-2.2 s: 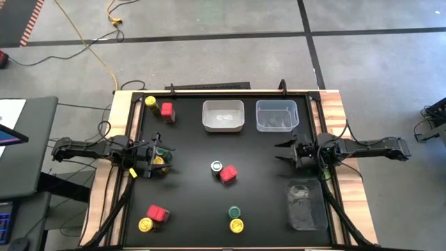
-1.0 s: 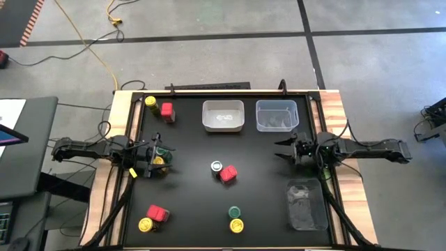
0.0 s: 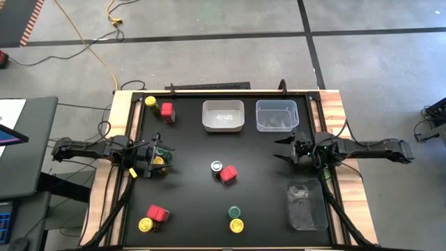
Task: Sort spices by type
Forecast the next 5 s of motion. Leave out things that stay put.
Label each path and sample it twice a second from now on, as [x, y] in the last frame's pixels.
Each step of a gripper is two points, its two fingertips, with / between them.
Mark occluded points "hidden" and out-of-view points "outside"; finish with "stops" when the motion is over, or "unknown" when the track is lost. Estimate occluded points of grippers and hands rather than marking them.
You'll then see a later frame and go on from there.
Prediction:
red-lidded spice jar: [229, 175] [229, 175] [229, 175] [229, 175] [229, 175] [229, 175] [229, 175] [228, 175] [228, 176] [228, 177] [238, 164]
robot's right gripper: [274, 155]/[274, 141] [274, 153]/[274, 139] [270, 146]/[269, 130] [251, 153]/[250, 136] [239, 166]/[235, 149] [235, 179]/[228, 163] [234, 182]/[227, 166] [233, 184]/[226, 169] [233, 183]/[228, 172] [234, 182]/[230, 172] [244, 166]/[241, 155]

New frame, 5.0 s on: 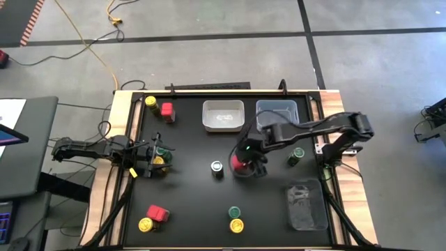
red-lidded spice jar: [238, 164] [267, 129] [277, 109] [272, 111] [271, 112] stops
robot's right gripper: [244, 166]/[241, 155] [270, 131]/[270, 120] [278, 112]/[280, 102] [273, 114]/[273, 104] [273, 114]/[272, 105] [272, 115]/[271, 106] [270, 116]/[269, 106] [269, 114]/[268, 105] stops

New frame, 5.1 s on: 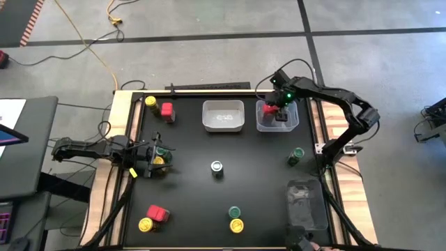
robot's left gripper: [176, 153]/[173, 167] [176, 153]/[173, 167] [176, 153]/[173, 167] [176, 153]/[173, 167] [176, 153]/[173, 167] [176, 153]/[173, 167] [176, 153]/[173, 167] [176, 153]/[173, 167] [177, 151]/[174, 164] [172, 137]/[171, 150] [161, 112]/[166, 122]
robot's right gripper: [271, 114]/[271, 103] [271, 112]/[271, 101] [270, 111]/[270, 100] [269, 102]/[272, 90] [276, 111]/[282, 101] [271, 126]/[275, 115] [266, 136]/[269, 124] [261, 138]/[265, 128] [257, 135]/[262, 126] [256, 135]/[261, 126] [258, 140]/[261, 129]

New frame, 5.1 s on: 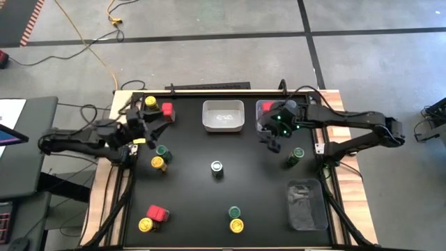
robot's left gripper: [166, 112]/[171, 122] [178, 107]/[186, 114] [186, 110]/[195, 117] [187, 116]/[197, 124] [209, 128]/[218, 137] [217, 142]/[226, 150] [208, 144]/[220, 149] [209, 159]/[221, 155] [216, 174]/[229, 169] [208, 171]/[221, 165] [209, 169]/[222, 163]
robot's right gripper: [260, 143]/[261, 131] [276, 146]/[276, 132] [280, 148]/[280, 135] stops

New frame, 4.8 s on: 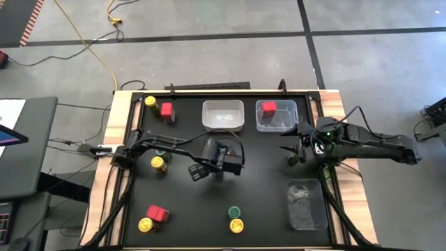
green-lidded spice jar: [217, 169] [217, 169] [217, 169] [217, 169] [217, 169] [217, 169] [218, 169] [223, 165] [229, 161] [229, 158] hidden
robot's left gripper: [208, 169]/[221, 163] [211, 171]/[226, 164] [211, 171]/[225, 163] [211, 172]/[224, 165] [214, 176]/[226, 169] [212, 174]/[224, 167] [214, 175]/[222, 170] [217, 172]/[227, 170] [232, 162]/[240, 165] [228, 153]/[233, 159] [216, 101]/[217, 109]
robot's right gripper: [279, 147]/[280, 135] [279, 147]/[280, 135] [279, 147]/[280, 135] [279, 147]/[280, 135] [279, 148]/[280, 135] [279, 148]/[280, 136] [279, 148]/[280, 136] [279, 148]/[280, 136] [279, 148]/[280, 136] [278, 146]/[278, 133] [272, 136]/[276, 124]

